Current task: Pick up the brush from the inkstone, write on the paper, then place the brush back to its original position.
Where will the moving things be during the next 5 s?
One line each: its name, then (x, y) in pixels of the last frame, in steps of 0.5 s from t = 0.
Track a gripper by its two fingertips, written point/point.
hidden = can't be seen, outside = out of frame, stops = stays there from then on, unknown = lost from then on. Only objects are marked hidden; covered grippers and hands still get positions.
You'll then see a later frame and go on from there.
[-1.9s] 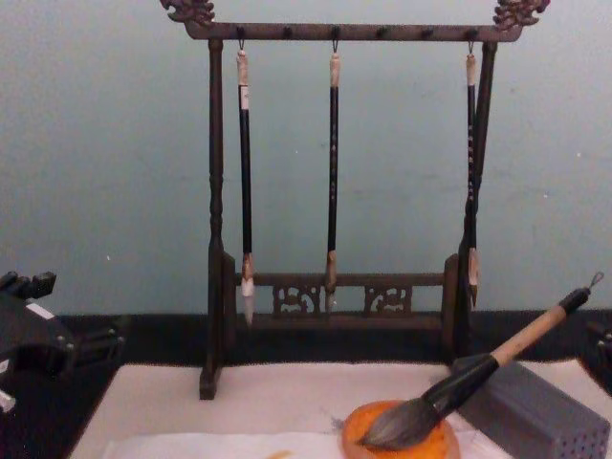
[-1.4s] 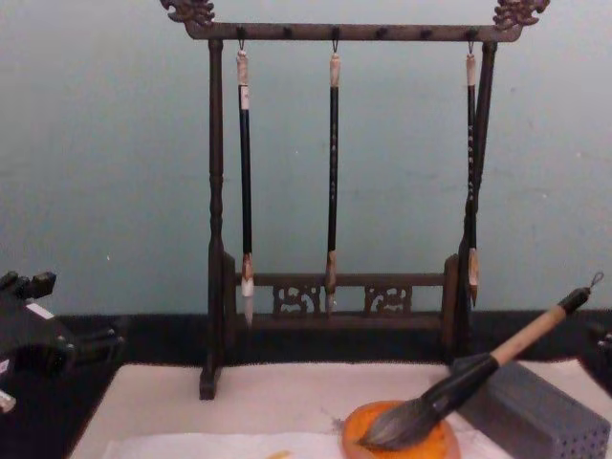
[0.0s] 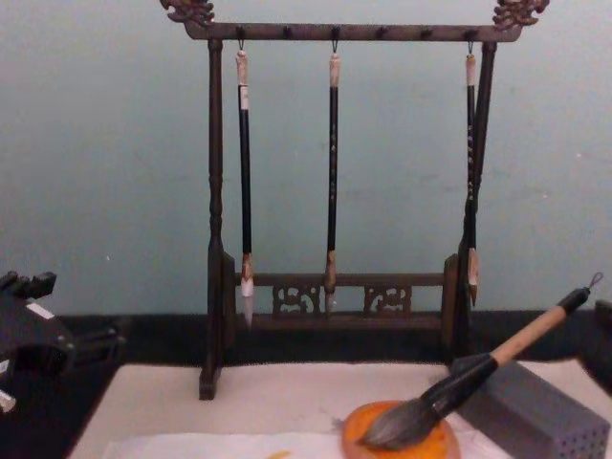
right gripper: (592, 344)/(600, 309) (595, 340)/(584, 300) (602, 329)/(580, 291) (592, 323)/(559, 283) (585, 322)/(550, 282) (578, 321)/(540, 280) (572, 317)/(530, 276) (569, 314)/(522, 275) (565, 312)/(526, 281) (554, 306)/(533, 291) (547, 292)/(535, 283)

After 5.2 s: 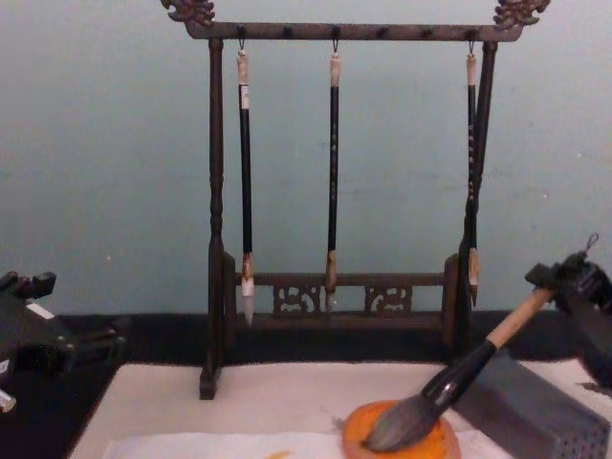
large calligraphy brush with wooden handle: (472, 360) (473, 334) (478, 292) (427, 247) (369, 264) (291, 296) (264, 335) (275, 357) (291, 343) (306, 330) (286, 334)
right gripper: (546, 284)/(534, 275) (540, 244)/(529, 236) (502, 181)/(507, 174) (427, 135)/(437, 128) (357, 153)/(371, 143) (273, 178)/(288, 168) (243, 218)/(259, 208) (257, 245)/(272, 234) (273, 235)/(288, 224) (289, 225)/(304, 214) (268, 224)/(284, 213)

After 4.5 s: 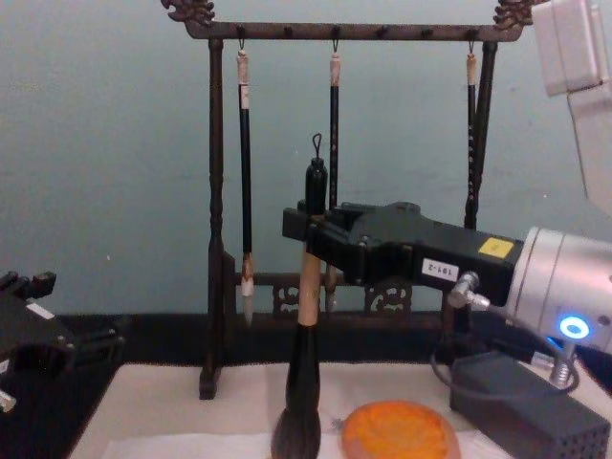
large calligraphy brush with wooden handle: (306, 330) (286, 334) (266, 339) (270, 332) (312, 307) (353, 283) (401, 280) (449, 283) (498, 285) (490, 309) (482, 333)
right gripper: (289, 225)/(304, 214) (268, 224)/(284, 213) (248, 223)/(264, 211) (255, 213)/(272, 202) (304, 190)/(320, 182) (354, 168)/(368, 161) (418, 169)/(429, 162) (486, 176)/(493, 168) (554, 184)/(557, 174) (551, 218)/(550, 209) (548, 253)/(544, 244)

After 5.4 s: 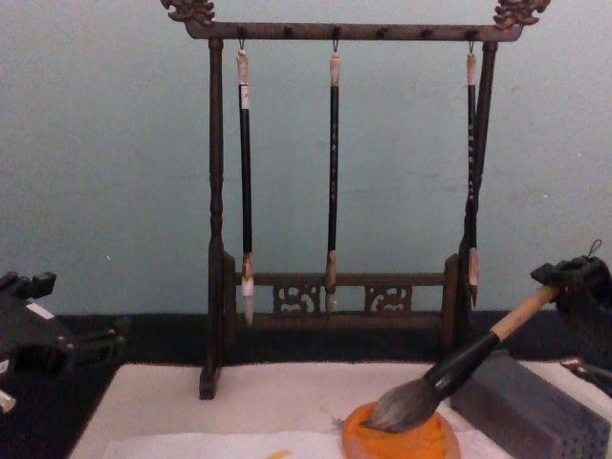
large calligraphy brush with wooden handle: (476, 352) (476, 357) (475, 361) (475, 365) (474, 367) (473, 370) (469, 373) stops
right gripper: (546, 280)/(539, 273) (547, 288)/(540, 281) (548, 296)/(540, 289) (549, 302)/(540, 295) (549, 305)/(540, 298) (552, 309)/(538, 297) (568, 311)/(537, 284) (588, 307)/(552, 277) (607, 303)/(568, 271) (530, 287)/(553, 267) (467, 276)/(540, 266)

